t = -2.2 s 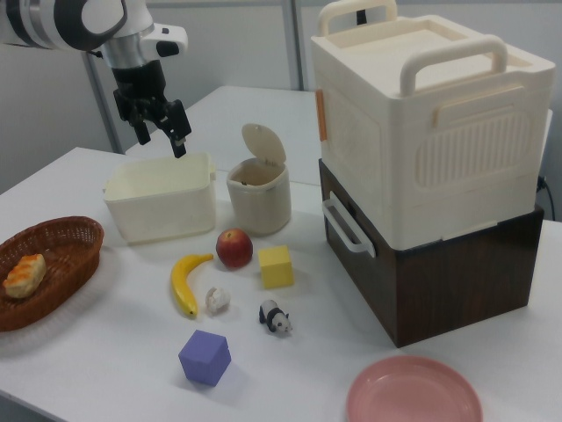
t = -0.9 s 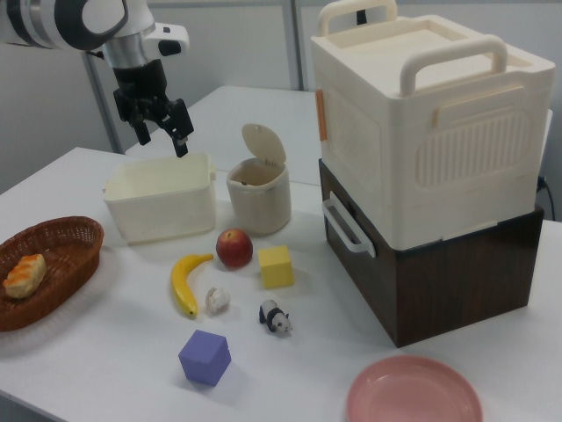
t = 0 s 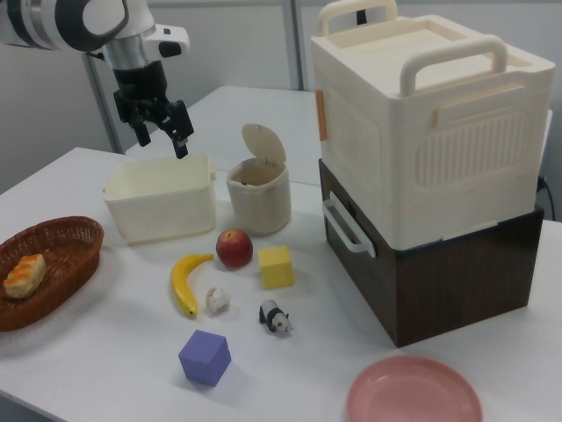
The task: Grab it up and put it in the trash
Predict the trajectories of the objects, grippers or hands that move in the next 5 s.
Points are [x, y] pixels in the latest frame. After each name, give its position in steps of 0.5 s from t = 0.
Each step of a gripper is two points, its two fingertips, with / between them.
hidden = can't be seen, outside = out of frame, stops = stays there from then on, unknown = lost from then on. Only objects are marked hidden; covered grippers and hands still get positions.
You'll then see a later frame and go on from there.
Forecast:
crumpled white paper ball: [218, 301] [218, 301] [218, 301] [218, 301] [218, 301] [218, 301] [218, 301] [218, 301] [218, 301] [220, 294] [223, 286]
gripper: [183, 157]/[149, 146] [182, 161]/[148, 151] [178, 168]/[144, 158] [176, 178]/[143, 164] [207, 222]/[178, 203] [221, 253]/[197, 231] [228, 268]/[204, 248] [231, 289]/[207, 270] [230, 302]/[206, 283] [232, 310]/[208, 293] [229, 313]/[214, 303]

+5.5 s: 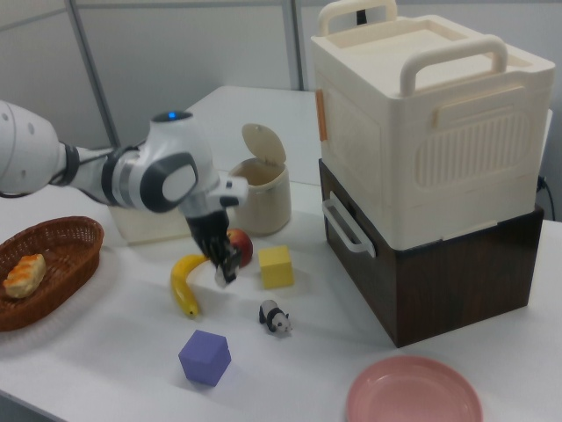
crumpled white paper ball: [226, 277] [226, 220] [228, 174] [240, 163] [252, 160] hidden hidden hidden hidden hidden hidden
gripper: [231, 287]/[225, 284] [233, 207]/[227, 204] [235, 177]/[230, 174] [247, 160]/[242, 157] [257, 160]/[252, 157] [259, 170]/[253, 168] [262, 178]/[252, 175] [269, 180]/[243, 174] [266, 157]/[239, 151] [238, 149]/[211, 143] [197, 156]/[168, 149]

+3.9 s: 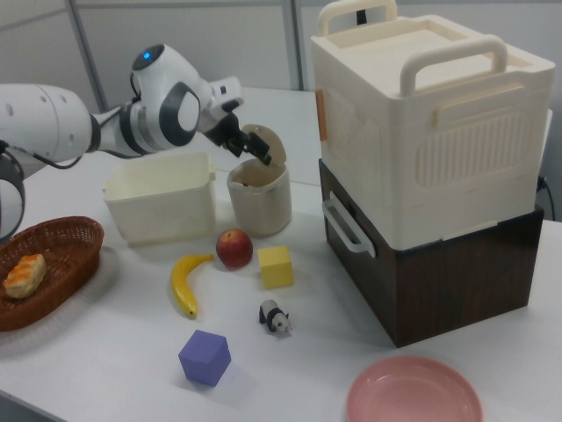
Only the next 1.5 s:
gripper: [268, 163]/[241, 157] [243, 148]/[216, 141] [203, 155]/[175, 150] [198, 156]/[165, 145]

